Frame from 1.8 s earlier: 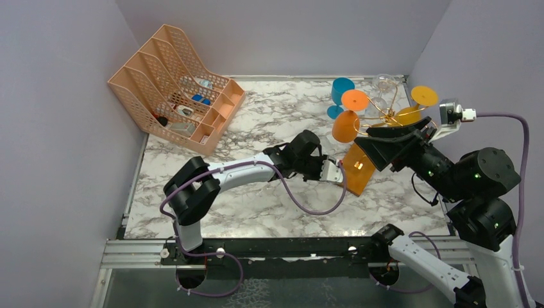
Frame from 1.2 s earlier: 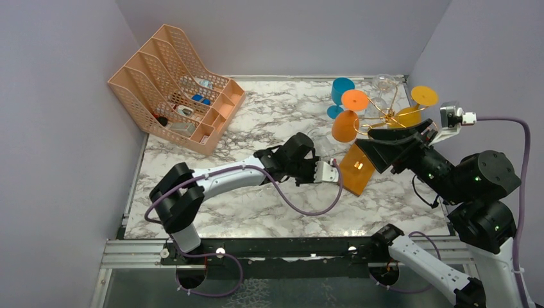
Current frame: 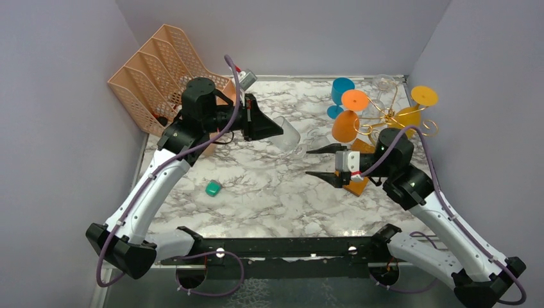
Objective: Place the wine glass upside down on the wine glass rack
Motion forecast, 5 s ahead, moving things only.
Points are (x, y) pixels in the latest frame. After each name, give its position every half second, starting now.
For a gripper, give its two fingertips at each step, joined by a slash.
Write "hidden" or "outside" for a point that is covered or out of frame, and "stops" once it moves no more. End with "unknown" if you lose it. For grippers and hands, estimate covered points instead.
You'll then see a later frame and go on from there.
clear wine glass: (286, 138) (286, 140) (284, 148) (285, 150) (283, 152) (293, 130) (303, 107) (311, 98) (314, 112) (318, 126) (333, 135)
robot's left gripper: (283, 130)/(283, 130) (283, 132)/(283, 132) (284, 137)/(284, 137) (281, 121)/(287, 126) (263, 103)/(277, 116) (267, 97)/(279, 102) (267, 94)/(278, 95) (280, 97)/(288, 97) (287, 95)/(292, 93) (288, 95)/(291, 92) (287, 107)/(291, 102)
robot's right gripper: (306, 171)/(306, 153) (303, 168)/(302, 152) (297, 163)/(297, 163) (296, 168)/(296, 168) (288, 170)/(288, 170) (286, 137)/(286, 137) (305, 94)/(305, 94) (312, 94)/(312, 94) (308, 103)/(308, 103) (316, 118)/(316, 118) (338, 133)/(338, 133)

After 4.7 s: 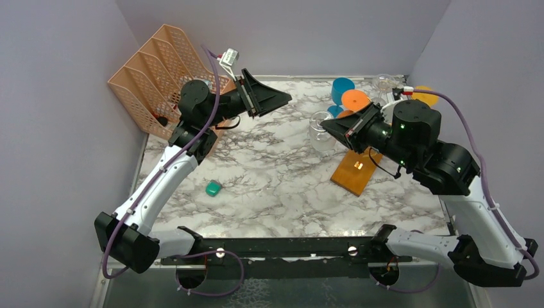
clear wine glass: (322, 131) (341, 138) (359, 145) (369, 149) (366, 147) (365, 146) (366, 144) (368, 142) (363, 143) (350, 145) (332, 142)
robot's left gripper: (288, 99)/(291, 95) (286, 110)/(291, 106) (286, 112)/(291, 107) (286, 112)/(291, 107) (286, 112)/(292, 107) (287, 113)/(293, 108) (288, 114)/(293, 108) (288, 114)/(293, 108) (289, 112)/(294, 108) (318, 128)/(323, 125) (325, 130)/(328, 128)
robot's right gripper: (324, 123)/(324, 123) (345, 135)/(345, 135) (365, 139)/(365, 139) (372, 136)/(372, 136) (365, 134)/(365, 134) (373, 134)/(373, 134) (376, 131)/(376, 131) (376, 127)/(376, 127) (368, 129)/(368, 130) (351, 139)/(351, 139) (336, 136)/(336, 136)

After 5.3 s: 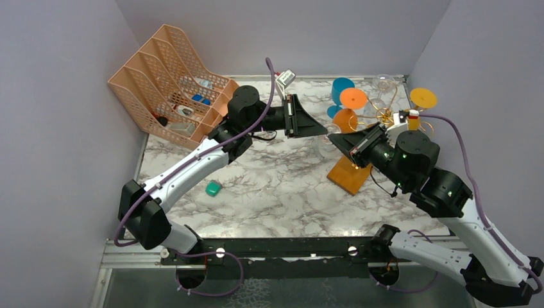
clear wine glass: (330, 142) (332, 143) (333, 143) (326, 141) (319, 140) (318, 140) stops
robot's left gripper: (327, 131)/(328, 131) (327, 136)/(327, 136) (324, 138)/(324, 138) (317, 136)/(317, 136) (311, 129)/(311, 129) (311, 130)/(311, 130) (310, 131)/(310, 131) stops
robot's right gripper: (331, 136)/(331, 136) (330, 137)/(335, 143) (335, 139)/(349, 140) (307, 140)/(322, 122) (313, 154)/(323, 129) (306, 147)/(315, 125) (305, 144)/(313, 124) (304, 151)/(313, 127) (304, 148)/(311, 129) stops

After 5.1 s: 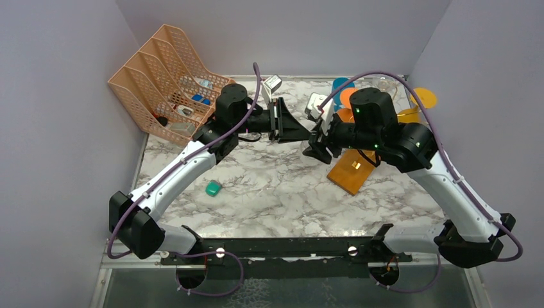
clear wine glass: (318, 145) (322, 156) (340, 156) (356, 153) (363, 150) (364, 148) (365, 144) (365, 140) (365, 139) (362, 136) (360, 137)
robot's left gripper: (310, 136)/(311, 134) (307, 131)/(313, 124) (298, 123)/(306, 115) (293, 119)/(303, 111) stops
robot's right gripper: (303, 150)/(310, 134) (314, 151)/(323, 137) (335, 140)/(351, 134) (355, 134)/(373, 132) (361, 132)/(379, 131) (361, 131)/(380, 130) (360, 126)/(379, 125) (360, 124)/(379, 123) (359, 122)/(378, 121) stops

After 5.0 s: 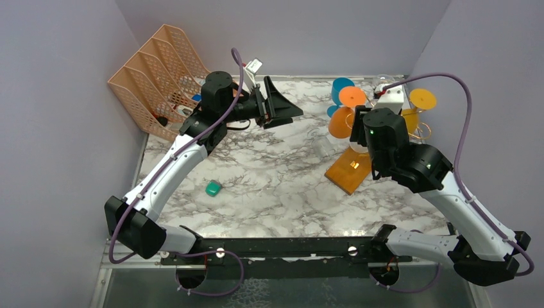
clear wine glass: (360, 137) (358, 138) (359, 138) (358, 134) (357, 132) (356, 132) (354, 131) (351, 129) (349, 130) stops
robot's left gripper: (294, 119)/(303, 112) (311, 120)/(319, 115) (335, 121)/(339, 119) (346, 114)/(348, 113) (350, 115)/(350, 115) (349, 114)/(350, 114) (349, 115)/(350, 114) (346, 113)/(347, 112) (347, 116)/(347, 115) (343, 119)/(347, 116) (341, 121)/(345, 118)
robot's right gripper: (358, 120)/(377, 121) (358, 120)/(376, 123) (360, 119)/(378, 122) (359, 115)/(377, 118) (357, 110)/(375, 114) (353, 107)/(371, 109) (352, 108)/(370, 110) (348, 106)/(366, 108) (343, 104)/(360, 105) stops

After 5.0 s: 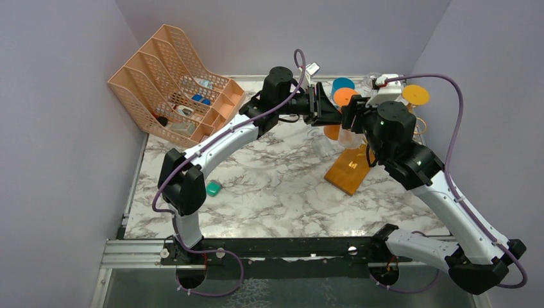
clear wine glass: (349, 134) (348, 134) (346, 134) (343, 136) (339, 140) (338, 142) (337, 145) (336, 147) stops
gold wire rack with wooden base: (371, 142) (370, 143) (370, 144) (368, 144) (366, 145) (364, 146) (362, 147) stops
orange wine glass: (338, 116) (339, 116) (340, 116) (340, 118) (338, 120) (334, 121) (329, 124) (326, 127) (328, 131) (335, 128) (340, 124)
yellow wine glass: (403, 113) (404, 116) (405, 118) (404, 117) (400, 117) (397, 118) (394, 119) (391, 120) (389, 117) stops
clear round-footed goblet: (370, 94) (372, 95) (374, 96) (371, 96) (367, 97) (365, 98) (363, 99) (360, 100) stops
robot's left gripper: (341, 121)/(345, 118) (346, 119)/(346, 119) (346, 120)/(346, 120) (343, 121)/(347, 118) (341, 119)/(346, 117) (340, 120)/(347, 117) (334, 113)/(341, 109) (332, 108)/(338, 105) (332, 111)/(338, 108) (330, 114)/(336, 111) (331, 116)/(336, 114)
robot's right gripper: (342, 107)/(359, 106) (342, 108)/(358, 107) (340, 109)/(357, 108) (343, 110)/(359, 110) (333, 113)/(349, 112) (333, 116)/(348, 114) (326, 127)/(341, 123) (326, 129)/(340, 124) (328, 131)/(342, 125) (329, 132)/(343, 126) (326, 135)/(340, 128)

